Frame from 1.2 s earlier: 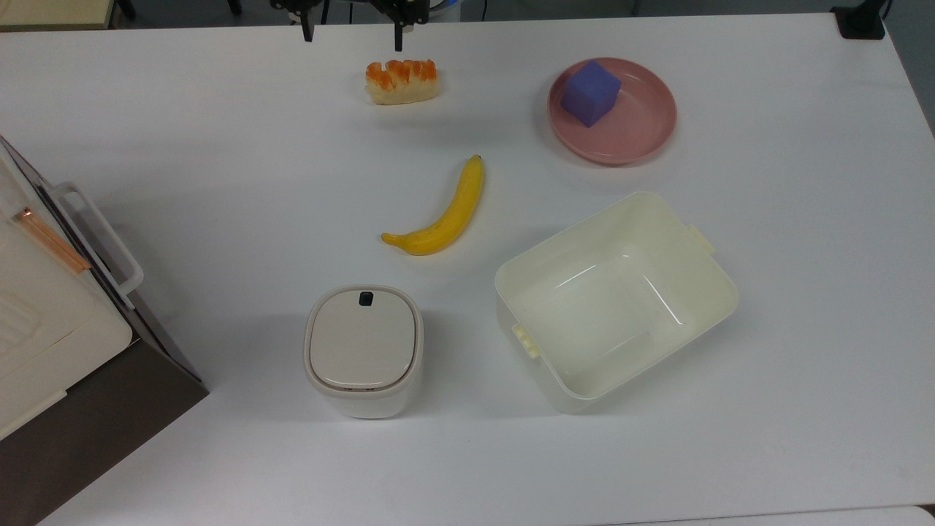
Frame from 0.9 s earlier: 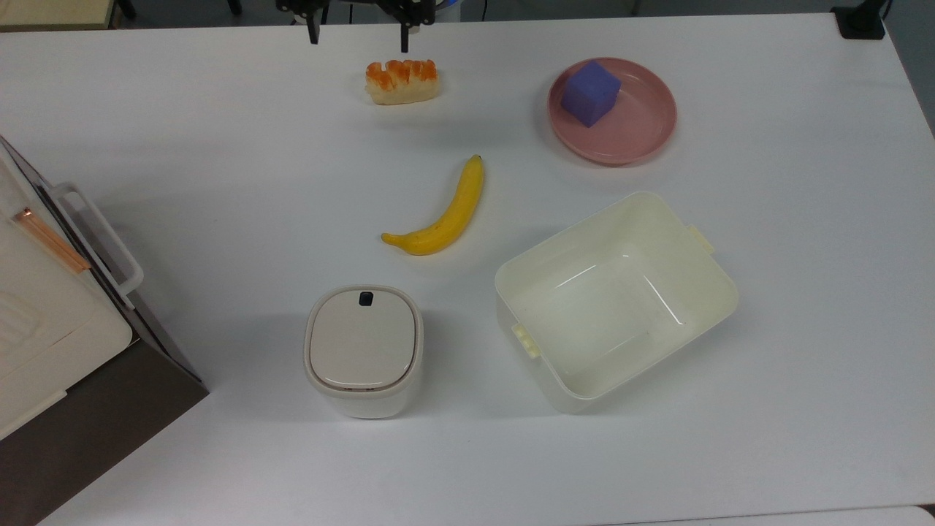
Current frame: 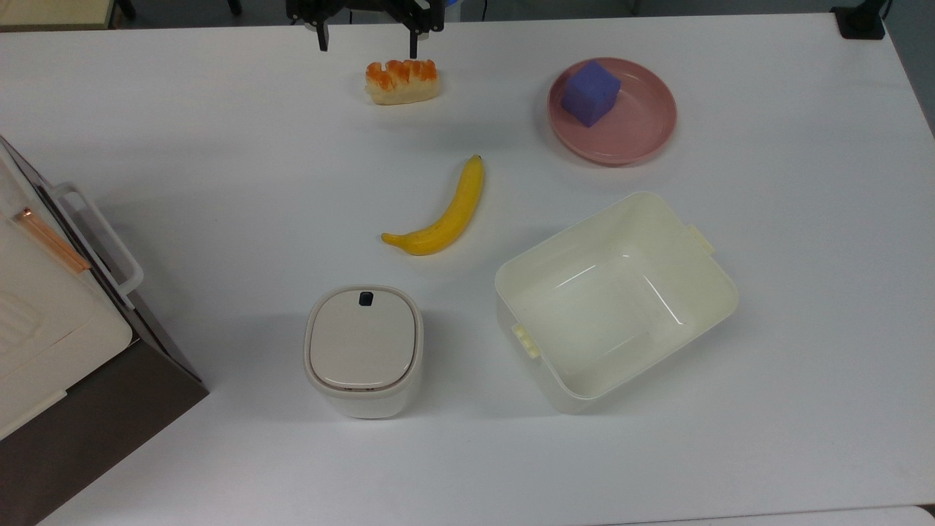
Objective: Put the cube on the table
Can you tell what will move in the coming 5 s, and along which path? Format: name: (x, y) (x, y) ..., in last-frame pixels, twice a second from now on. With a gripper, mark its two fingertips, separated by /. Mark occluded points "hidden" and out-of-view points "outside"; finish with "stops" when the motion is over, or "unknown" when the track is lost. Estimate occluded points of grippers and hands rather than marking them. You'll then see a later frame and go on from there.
purple cube: (590, 94) (590, 94) (590, 94) (590, 94) (590, 94) (590, 94) (589, 89) (538, 99) (424, 140) (331, 193) (302, 224)
gripper: (328, 45)/(409, 52) (367, 53)/(448, 56) (472, 52)/(546, 43) (562, 57)/(617, 36) (570, 94)/(615, 69) (574, 97)/(613, 68) (579, 96)/(601, 78) (541, 94)/(569, 78) (393, 133)/(428, 122) (293, 153)/(353, 143) (274, 133)/(346, 128)

